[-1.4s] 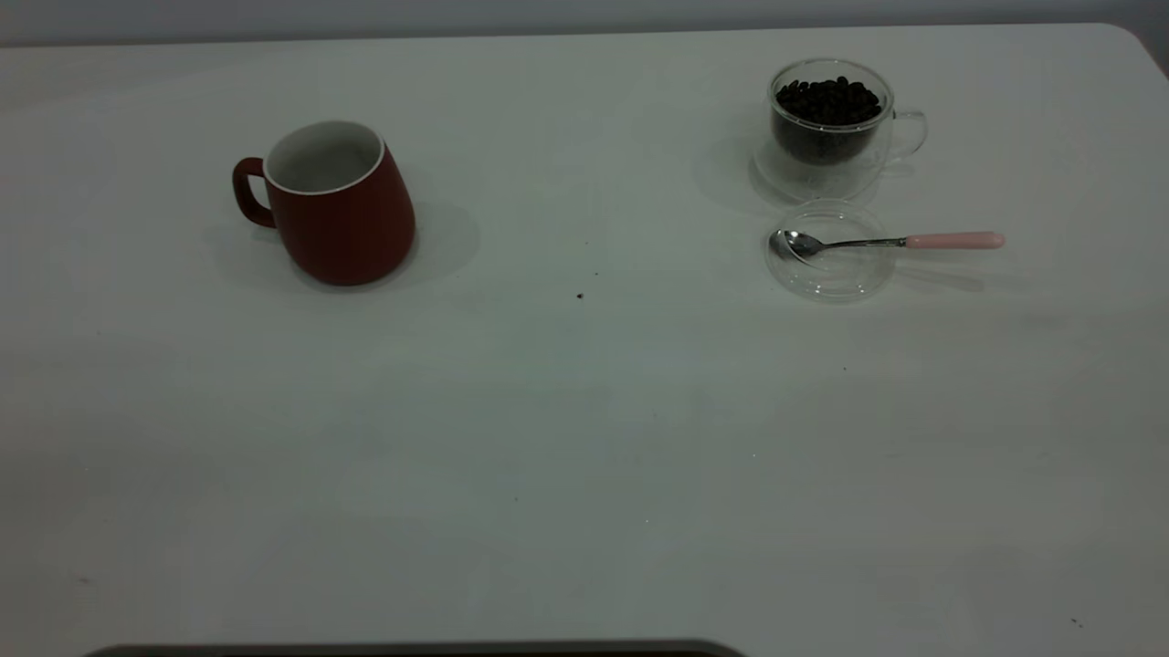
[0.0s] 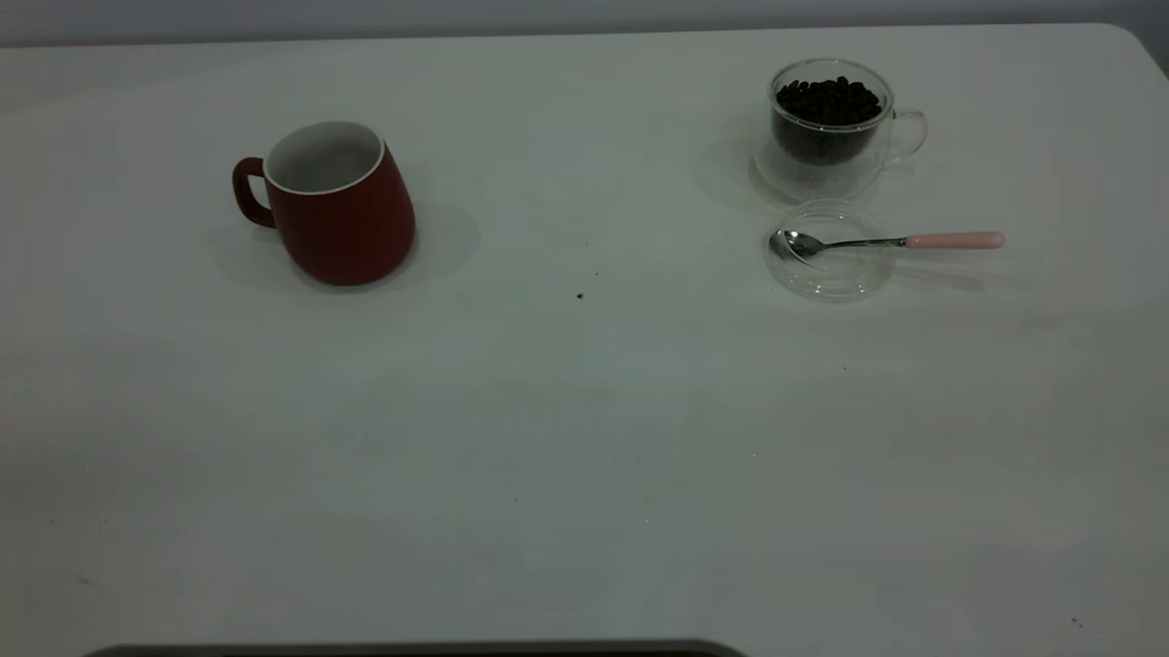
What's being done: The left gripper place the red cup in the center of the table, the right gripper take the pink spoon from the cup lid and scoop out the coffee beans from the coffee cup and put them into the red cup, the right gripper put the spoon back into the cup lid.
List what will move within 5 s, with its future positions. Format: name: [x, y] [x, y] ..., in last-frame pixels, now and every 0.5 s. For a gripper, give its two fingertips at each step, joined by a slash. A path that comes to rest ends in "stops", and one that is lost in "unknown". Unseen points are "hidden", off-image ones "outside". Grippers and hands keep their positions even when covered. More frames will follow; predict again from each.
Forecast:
red cup: [334, 203] [334, 203] [334, 203] [334, 203] [334, 203] [334, 203] [336, 203] [375, 197] [469, 181] [510, 184] [515, 184]
robot's left gripper: outside outside outside outside outside [128, 78]/[158, 106] [204, 138]/[216, 170] [266, 167]/[273, 201] [412, 155]/[423, 192] [423, 128]/[437, 165] outside

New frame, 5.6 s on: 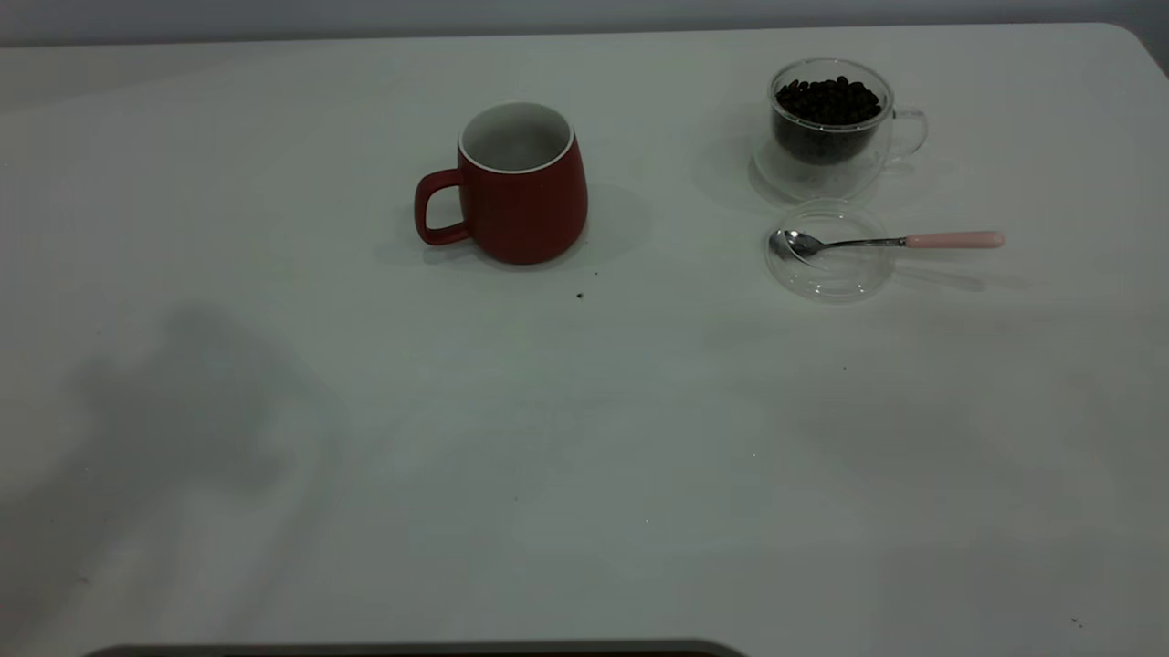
robot's right gripper: outside outside outside outside outside outside outside outside [992, 110]/[1059, 143] [1047, 137]/[1092, 183] [1001, 197]/[1033, 250]

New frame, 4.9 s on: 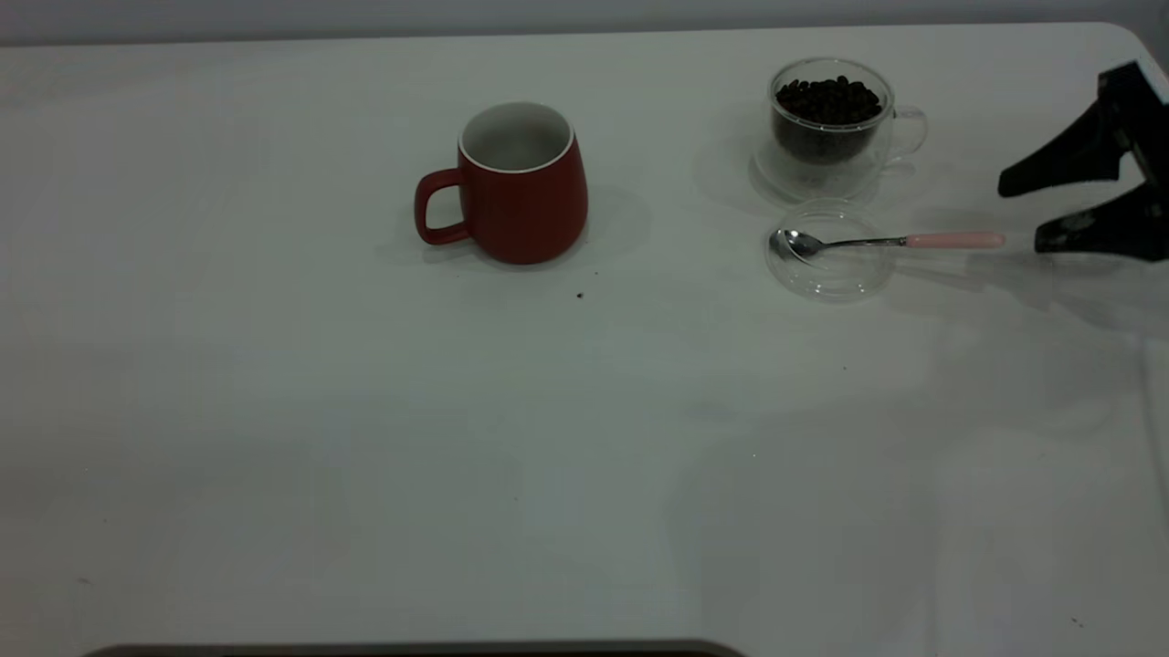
pink-handled spoon: [888, 241] [888, 241] [888, 241] [909, 143] [938, 9] [936, 35] [934, 60] [937, 80] [972, 56] [932, 22] [805, 50]
spoonful of coffee beans: [831, 100] [831, 100] [831, 100] [831, 100] [832, 101] [836, 102] [840, 103] [848, 101] [870, 69] [822, 29] [704, 65]
robot's right gripper: [1007, 189]/[1040, 242] [954, 214]/[979, 269] [921, 222]/[941, 269] [966, 205]/[970, 213] outside [976, 64]/[981, 72] [936, 86]/[941, 94] [975, 70]/[979, 79] [1025, 49]/[1028, 60] [1004, 3]/[1004, 16] [824, 9]/[825, 22]

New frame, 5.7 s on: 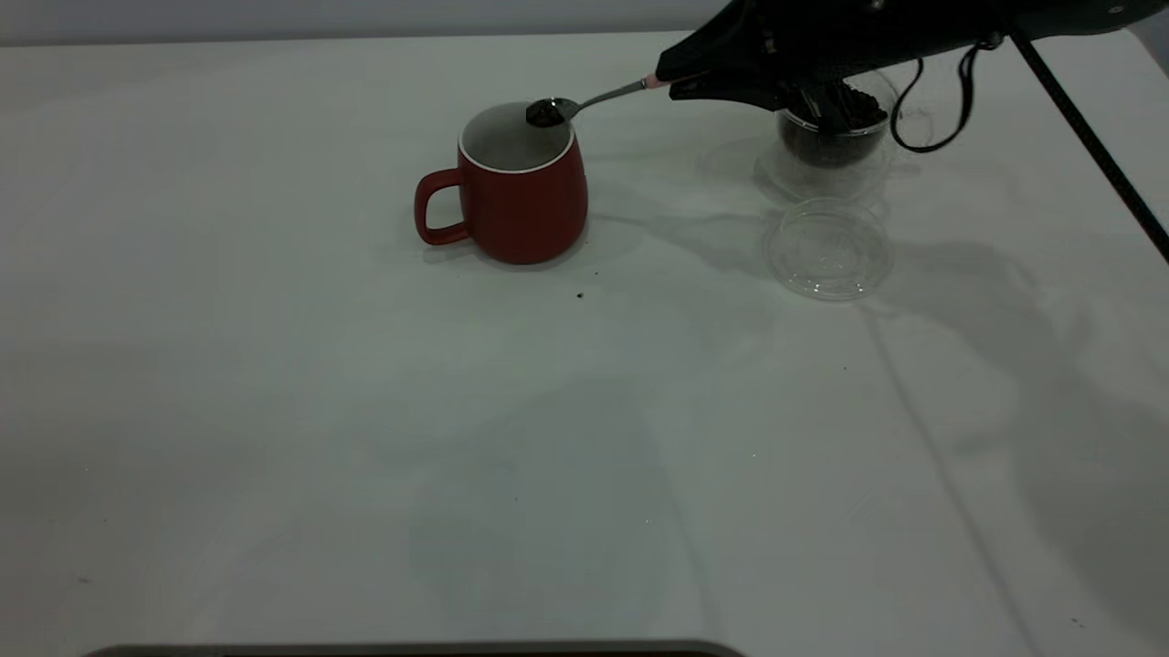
pink-handled spoon: [632, 88] [626, 65] [773, 38] [945, 123] [914, 185] [912, 219] [890, 219] [891, 230] stops
robot's right gripper: [670, 69]/[676, 79] [659, 71]/[666, 73] outside [1010, 111]/[1013, 119] [966, 176]/[970, 184] [958, 211]/[962, 218] [932, 205]/[939, 219] [926, 199]/[950, 237] [937, 181]/[967, 216] outside/[971, 5] outside

